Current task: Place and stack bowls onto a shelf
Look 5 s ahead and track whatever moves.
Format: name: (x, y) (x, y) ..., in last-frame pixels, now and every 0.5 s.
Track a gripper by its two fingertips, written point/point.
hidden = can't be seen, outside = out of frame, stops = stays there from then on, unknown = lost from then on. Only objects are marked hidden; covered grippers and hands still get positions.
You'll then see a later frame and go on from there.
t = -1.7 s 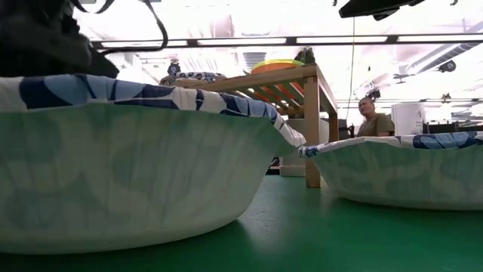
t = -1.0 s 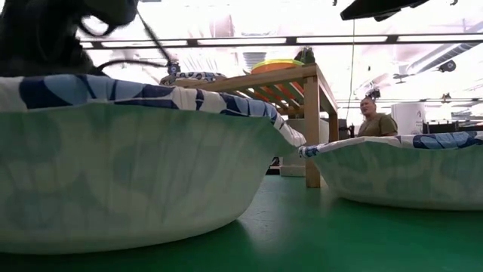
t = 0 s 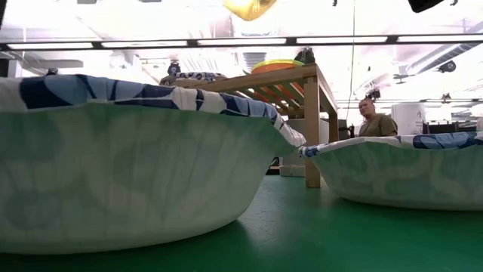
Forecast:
yellow plastic bowl: (251, 1) (267, 34) (275, 58) (277, 66) stops
robot's left gripper: outside (272, 32)/(272, 32) (272, 36)/(273, 35) (263, 34)/(266, 31) (236, 13)/(238, 6) outside outside outside (203, 3)/outside outside outside
robot's right gripper: outside outside outside outside outside (369, 3)/(369, 3) (415, 85)/(416, 89) (399, 121)/(406, 127) (407, 159)/(412, 161) (426, 86)/(426, 86) outside

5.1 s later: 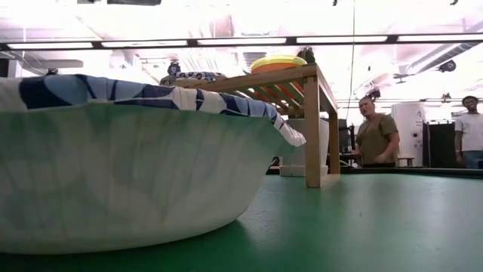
blue patterned paper bowl: hidden (204, 13) (198, 65) (196, 76) stops
robot's left gripper: (154, 2)/outside (145, 4)/(148, 2) (144, 6)/(147, 4) (144, 6)/(147, 4) (144, 6)/(147, 4) (144, 6)/(147, 4) (143, 8)/(147, 6) (149, 2)/outside (155, 43)/(155, 36) (111, 143)/(108, 144) (108, 156)/(105, 159)
robot's right gripper: outside (242, 5)/(242, 5) (232, 51)/(232, 51) (229, 53)/(234, 57) (234, 44)/(239, 48) (239, 61)/(239, 61) (238, 63)/(238, 63) (246, 15)/(246, 15) (311, 16)/(311, 16) (331, 15)/(331, 15) (333, 18)/(333, 19)

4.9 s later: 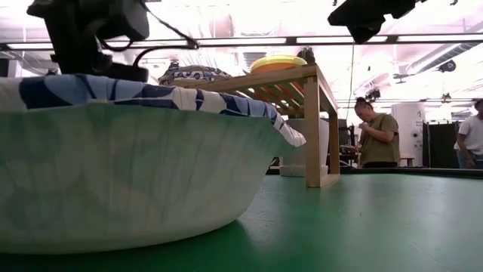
pink plastic bowl: hidden hidden hidden hidden hidden hidden (155, 70) (210, 32) (261, 14) (277, 36) (278, 49)
robot's left gripper: (112, 151)/(109, 154) (106, 161)/(106, 161) (123, 105)/(123, 105) (134, 50)/(133, 48) (111, 145)/(101, 143) (99, 183)/(97, 184) (125, 99)/(125, 99) outside outside (277, 21)/(277, 21) (279, 36)/(279, 36)
robot's right gripper: (333, 18)/(332, 18) (338, 21)/(337, 22) (355, 19)/(355, 20) (359, 19)/(358, 19) (359, 19)/(358, 19) (359, 19)/(358, 19) (359, 19)/(358, 20) (360, 23)/(360, 23) stops

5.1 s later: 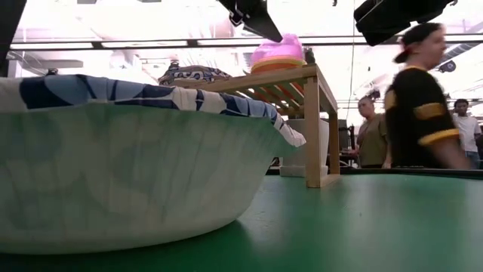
pink plastic bowl: (278, 51) (278, 63) stops
blue patterned paper bowl: (121, 162) (121, 162) (121, 162) (121, 162) (120, 160) (131, 134) (160, 82) (190, 29) (193, 51) (192, 73) (192, 76)
robot's left gripper: (278, 37)/(279, 37) (256, 38)/(258, 35) (180, 30)/(175, 15) (144, 125)/(137, 113) (130, 161)/(128, 151) (135, 119)/(135, 119) outside outside (173, 42)/(173, 42) (173, 54)/(178, 52) (168, 48)/(174, 44)

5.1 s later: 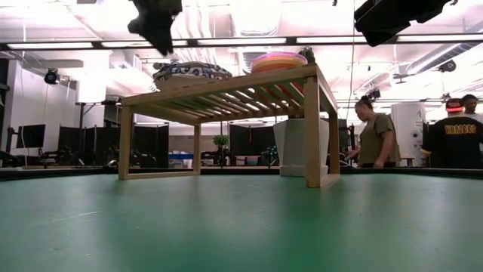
robot's left gripper: (167, 55)/(172, 52) (161, 77)/(163, 77) (167, 41)/(167, 38) (130, 53)/(127, 51) (117, 42)/(114, 39) (115, 46)/(112, 43) (116, 51)/(114, 49) (117, 72)/(115, 70) (118, 77)/(116, 75) stops
robot's right gripper: (359, 24)/(359, 24) (352, 39)/(352, 39) (330, 37)/(330, 37) (337, 48)/(337, 48) (374, 45)/(373, 45) (393, 37)/(393, 37) (409, 28)/(408, 28) (384, 71)/(384, 71) (379, 81)/(379, 81) stops

